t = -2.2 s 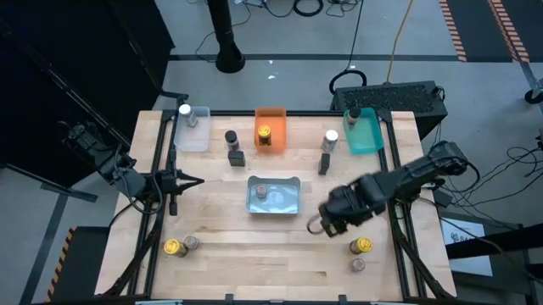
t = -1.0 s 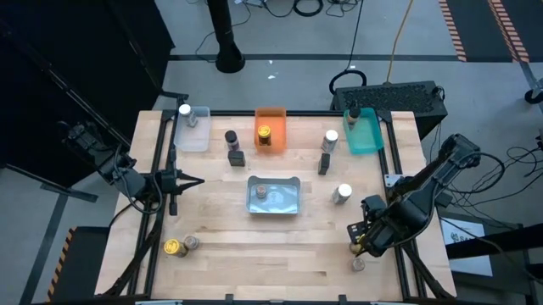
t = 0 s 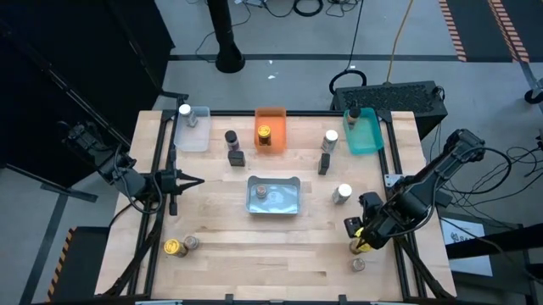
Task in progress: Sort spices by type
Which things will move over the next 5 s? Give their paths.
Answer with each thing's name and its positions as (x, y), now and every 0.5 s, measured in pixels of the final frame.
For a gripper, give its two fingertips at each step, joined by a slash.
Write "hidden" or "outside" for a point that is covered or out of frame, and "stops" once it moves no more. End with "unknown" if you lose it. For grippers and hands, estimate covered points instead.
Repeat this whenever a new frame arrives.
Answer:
robot's right gripper: (354, 230)/(366, 227) (342, 225)/(353, 222) (325, 236)/(335, 233) (327, 204)/(339, 202) (357, 220)/(372, 219) (362, 245)/(376, 242) (360, 244)/(373, 241) (362, 243)/(380, 239) (358, 242)/(380, 239) (348, 245)/(371, 240) (355, 245)/(378, 239)

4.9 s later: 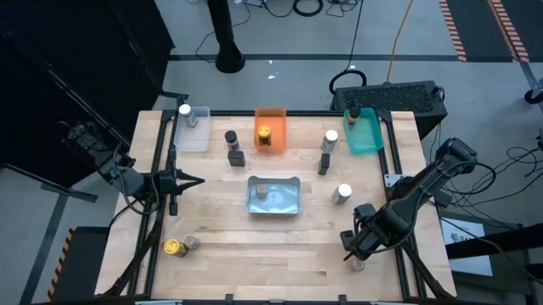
yellow-capped spice bottle: hidden hidden hidden hidden hidden hidden (297, 180) (290, 144) (284, 138) (278, 147) (274, 150)
robot's left gripper: (205, 180)/(205, 181) (205, 180)/(205, 181) (205, 180)/(205, 181) (205, 180)/(205, 181) (205, 180)/(205, 181) (206, 180)/(206, 181) (218, 187)/(218, 188) (245, 166)/(245, 167) (258, 142)/(260, 150) (261, 137)/(265, 155) (268, 143)/(269, 162)
robot's right gripper: (354, 244)/(378, 238) (351, 248)/(374, 242) (348, 249)/(370, 243) (357, 250)/(367, 247) (353, 239)/(364, 237) (321, 213)/(330, 208) (298, 185)/(305, 177) (292, 149)/(298, 140) (288, 139)/(294, 129) (279, 153)/(284, 143) (277, 157)/(281, 147)

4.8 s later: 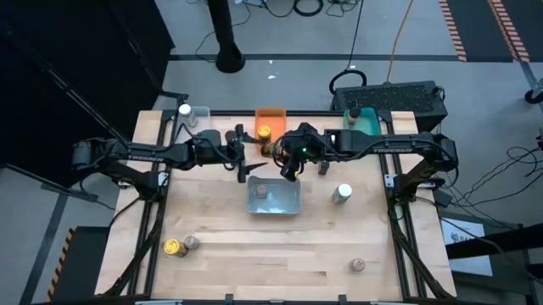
yellow-capped spice bottle: (275, 150) (274, 151) (274, 155) (275, 156) (271, 155) (266, 154) (264, 153) (273, 137) (281, 110) (279, 104) (278, 110)
robot's left gripper: (267, 143)/(268, 162) (273, 142)/(274, 161) (272, 147)/(273, 160) (270, 151)/(270, 165) (265, 152)/(264, 167) (265, 150)/(265, 165) (264, 149)/(264, 164) (264, 141)/(268, 159) (256, 135)/(263, 152) (238, 131)/(244, 149) (228, 129)/(235, 148)
robot's right gripper: (277, 157)/(282, 147) (276, 158)/(280, 148) (275, 160)/(280, 149) (279, 160)/(284, 140) (273, 164)/(278, 142) (265, 163)/(269, 142) (264, 157)/(267, 143) (267, 145)/(272, 133) (283, 104)/(291, 96) (274, 102)/(280, 95) (272, 110)/(278, 103)

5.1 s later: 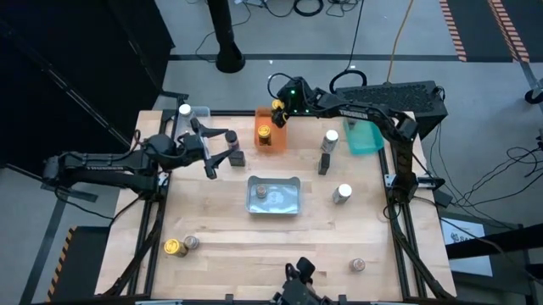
robot's left gripper: (229, 130)/(235, 148) (229, 131)/(235, 149) (229, 131)/(235, 149) (229, 132)/(236, 150) (236, 156)/(235, 176) (233, 170)/(233, 189) (231, 181)/(231, 198) (232, 184)/(233, 198) (245, 191)/(247, 206) stops
robot's right gripper: (272, 110)/(278, 103) (272, 111)/(278, 103) (272, 111)/(279, 103) (270, 110)/(279, 100) (252, 140)/(256, 123) (264, 183)/(267, 166) (311, 217)/(315, 200) (350, 234)/(354, 216) (359, 257)/(361, 238) (362, 280)/(364, 260) (360, 276)/(361, 257)

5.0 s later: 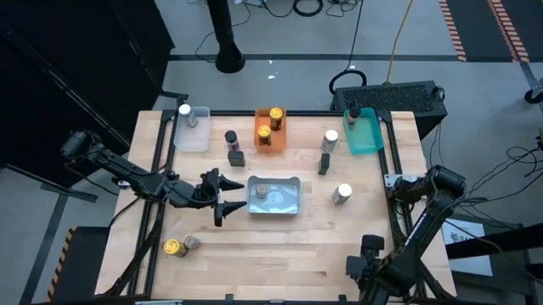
robot's left gripper: (245, 187)/(247, 203) (245, 186)/(247, 202) (245, 185)/(247, 202) (245, 184)/(247, 201) (233, 172)/(234, 190) (233, 173)/(235, 191) (233, 173)/(235, 191) (233, 173)/(235, 191) (233, 175)/(235, 193) (245, 179)/(250, 196) (239, 162)/(244, 179)
robot's right gripper: (360, 276)/(361, 257) (358, 274)/(357, 256) (358, 272)/(357, 262) (339, 247)/(337, 237) (297, 199)/(295, 190) (292, 200)/(291, 192) (288, 194)/(287, 186) (290, 196)/(288, 183) (296, 192)/(294, 179) (309, 193)/(310, 179) (314, 188)/(315, 174)

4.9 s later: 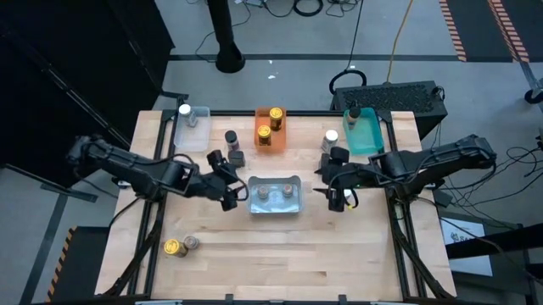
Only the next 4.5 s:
robot's left gripper: (240, 166)/(246, 183) (237, 153)/(240, 170) (239, 154)/(240, 171) (239, 153)/(240, 169) (236, 153)/(237, 169) (237, 152)/(238, 167) (235, 148)/(237, 164) (236, 151)/(237, 166) (237, 161)/(237, 170) (241, 159)/(242, 166)

